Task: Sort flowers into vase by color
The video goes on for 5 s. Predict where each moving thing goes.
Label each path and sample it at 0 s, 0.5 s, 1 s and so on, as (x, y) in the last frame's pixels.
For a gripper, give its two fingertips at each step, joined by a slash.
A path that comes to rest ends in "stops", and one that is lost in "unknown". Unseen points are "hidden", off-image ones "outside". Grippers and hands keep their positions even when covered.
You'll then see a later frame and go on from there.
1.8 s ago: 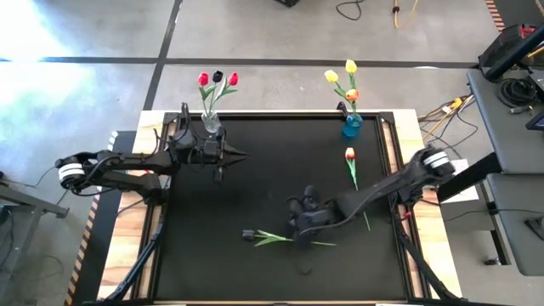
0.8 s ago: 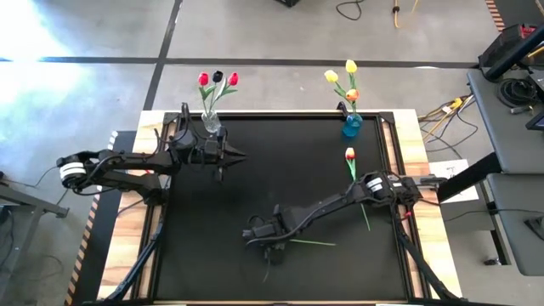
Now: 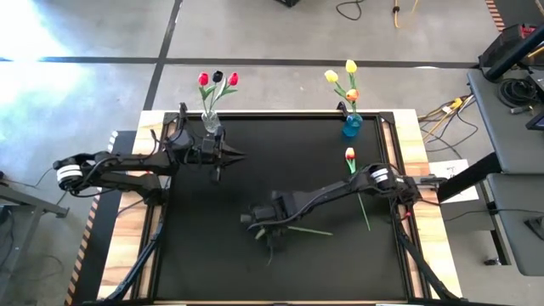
black tulip: (275, 225) (257, 185) (254, 144) (254, 142) (254, 139) (251, 128) (231, 117) (210, 115) (203, 115) (205, 111) (206, 108)
left gripper: (246, 157)/(246, 154) (231, 146)/(231, 142) (235, 145)/(235, 141) (249, 144)/(249, 137) (258, 141)/(259, 135) (258, 133)/(258, 130) (237, 123)/(235, 120) (213, 118)/(211, 116) (206, 114)/(203, 112) (207, 108)/(205, 106) (209, 105)/(206, 103)
right gripper: (269, 224)/(269, 227) (259, 183)/(259, 186) (255, 140)/(255, 143) (255, 138)/(255, 141) (255, 136)/(255, 138) (254, 124)/(253, 128) (274, 122)/(272, 129) (284, 126)/(283, 130) stops

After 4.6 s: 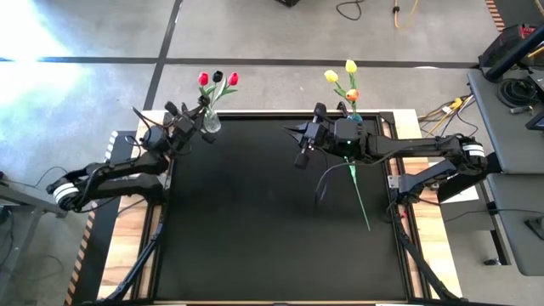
left gripper: (207, 107)/(205, 105) (209, 105)/(207, 103) (206, 101)/(203, 99) (208, 102)/(205, 101) (209, 105)/(206, 103) (208, 110)/(206, 108) (209, 112)/(202, 105) (211, 113)/(206, 107) (210, 112)/(206, 106) (209, 112)/(203, 106) (209, 119)/(201, 110)

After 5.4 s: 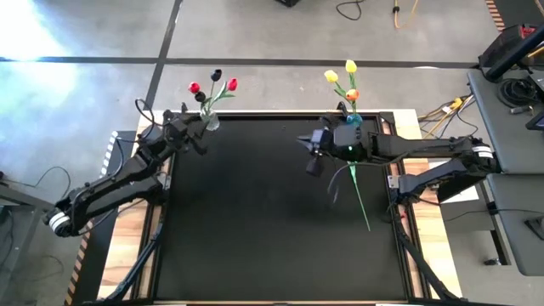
orange tulip: (355, 180) (355, 180) (355, 180) (355, 180) (351, 170) (368, 130) (377, 94) (373, 86) (369, 86) (366, 86) (359, 95)
left gripper: (208, 124)/(199, 114) (214, 141)/(211, 133) (215, 145)/(213, 141) (218, 150)/(217, 149) stops
right gripper: (297, 137)/(296, 140) (347, 166)/(346, 174) (357, 172)/(346, 173) (354, 173)/(351, 174) (351, 165)/(348, 166) (368, 132)/(365, 134) (375, 98)/(373, 99) (370, 87)/(368, 88) (367, 86)/(365, 87) (365, 86)/(362, 87) (366, 85)/(356, 90)

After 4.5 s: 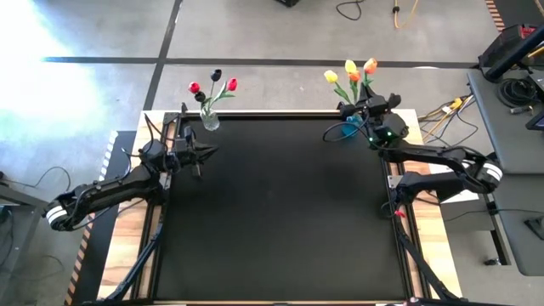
orange tulip: (366, 86) (359, 95) (358, 92) (353, 97) stops
left gripper: (219, 149)/(218, 147) (219, 149)/(218, 147) (219, 149)/(218, 147) (219, 149)/(218, 147) (223, 154)/(222, 152) (222, 160)/(222, 158) (213, 158)/(213, 156) (214, 159)/(214, 157) stops
right gripper: (365, 86)/(362, 87) (366, 85)/(356, 90) (366, 88)/(354, 94) (367, 100)/(354, 112) (358, 133)/(348, 135) (341, 160)/(340, 162) (348, 157)/(347, 159) stops

